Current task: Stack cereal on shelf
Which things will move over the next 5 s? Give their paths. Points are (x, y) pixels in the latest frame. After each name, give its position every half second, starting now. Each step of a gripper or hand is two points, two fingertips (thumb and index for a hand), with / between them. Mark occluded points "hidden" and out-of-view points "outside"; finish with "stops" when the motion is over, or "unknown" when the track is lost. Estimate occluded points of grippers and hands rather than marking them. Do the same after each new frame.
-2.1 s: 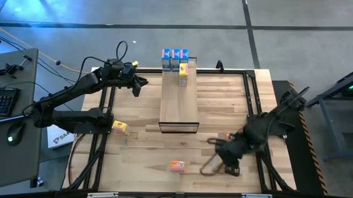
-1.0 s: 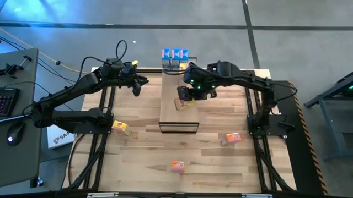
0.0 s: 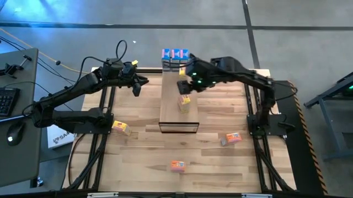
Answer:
yellow cereal box: (184, 103) (184, 103) (182, 101) (181, 97) (179, 95) (179, 93) (178, 92) (178, 91) (178, 91) (177, 89) (176, 85)
robot's left gripper: (148, 79)/(148, 81) (148, 80)/(148, 80) (148, 80)/(148, 80) (148, 81)/(148, 81) (151, 86)/(151, 86) (153, 87)/(153, 87) (156, 88)/(156, 88) (159, 85)/(159, 85) (161, 88)/(161, 88) (161, 92)/(161, 92) (162, 93)/(162, 93)
robot's right gripper: (183, 92)/(190, 90) (190, 111)/(191, 110) (183, 105)/(183, 105) (193, 101)/(193, 101) (187, 96)/(187, 96) (190, 93)/(190, 93) (194, 94)/(194, 94) (199, 101)/(199, 100) (188, 108)/(188, 106) (177, 100)/(177, 99) (175, 94)/(176, 94)

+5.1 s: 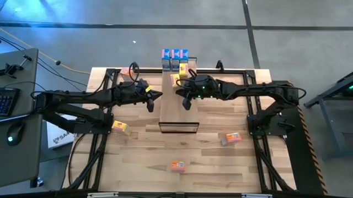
yellow cereal box: (176, 85) (175, 80) (175, 80) (175, 80) (175, 78) (174, 75) stops
robot's left gripper: (163, 94)/(163, 94) (169, 95)/(169, 95) (177, 93)/(177, 93) (176, 88)/(176, 88) (175, 85)/(175, 85) (174, 82)/(174, 82) (174, 80)/(174, 80) (176, 80)/(176, 80) (173, 79)/(173, 80) (152, 103)/(152, 103) (131, 126)/(132, 126)
robot's right gripper: (176, 92)/(176, 92) (175, 88)/(175, 87) (190, 81)/(190, 80) (190, 83)/(190, 82) (190, 83)/(190, 83) (190, 84)/(191, 83) (190, 84)/(191, 83) (191, 84)/(191, 83) (191, 83)/(191, 83) (190, 86)/(191, 85) (195, 91)/(195, 90)

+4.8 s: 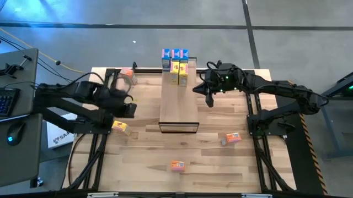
robot's left gripper: (133, 118)/(133, 118) (125, 133)/(131, 130) (123, 130)/(132, 129) (130, 132)/(131, 139) (129, 122)/(127, 133) (124, 121)/(122, 133) (121, 123)/(120, 134) (121, 125)/(122, 133) (127, 112)/(130, 119) (120, 117)/(122, 127) (123, 120)/(123, 131)

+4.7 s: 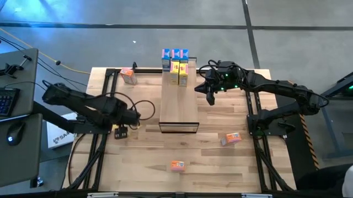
yellow cereal box: (121, 130) (121, 130) (121, 130) (128, 126) (138, 121) (147, 115) (154, 101) (162, 88) (159, 88) (160, 86) (161, 86)
person's hand: outside outside outside outside outside (320, 148)/(316, 144) (304, 147)/(301, 141) (287, 146)/(285, 139) (288, 147)/(286, 142) (287, 145)/(285, 138) outside
robot's left gripper: (123, 119)/(124, 129) (123, 121)/(123, 131) (120, 123)/(121, 133) (120, 126)/(121, 134) (124, 126)/(126, 132) (141, 104)/(146, 106) (153, 86)/(159, 88) (155, 84)/(161, 84) (152, 84)/(158, 83) (151, 82)/(159, 81) (156, 78)/(164, 77)

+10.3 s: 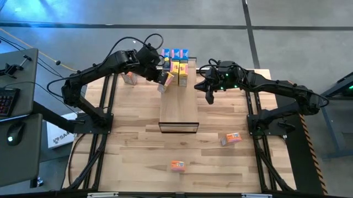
yellow cereal box: (165, 83) (163, 85) (164, 98) (164, 100) (164, 100) (164, 100) (162, 102) (162, 102) hidden hidden (146, 101)
robot's left gripper: (162, 79)/(163, 79) (161, 78)/(162, 78) (166, 78)/(166, 78) (153, 91)/(154, 92) (154, 93)/(154, 93) (153, 99)/(153, 99) (153, 99)/(153, 99) (151, 103)/(151, 103) (152, 106)/(152, 106) (147, 100)/(147, 100) (143, 95)/(148, 95)
robot's right gripper: (194, 87)/(194, 87) (182, 92)/(182, 92) (178, 92)/(179, 91) (185, 95)/(185, 94) (181, 106)/(181, 105) (180, 104)/(180, 104) (179, 104)/(179, 104) (179, 105)/(179, 105) (179, 105)/(179, 105) (179, 106)/(179, 106) (179, 106)/(180, 102)

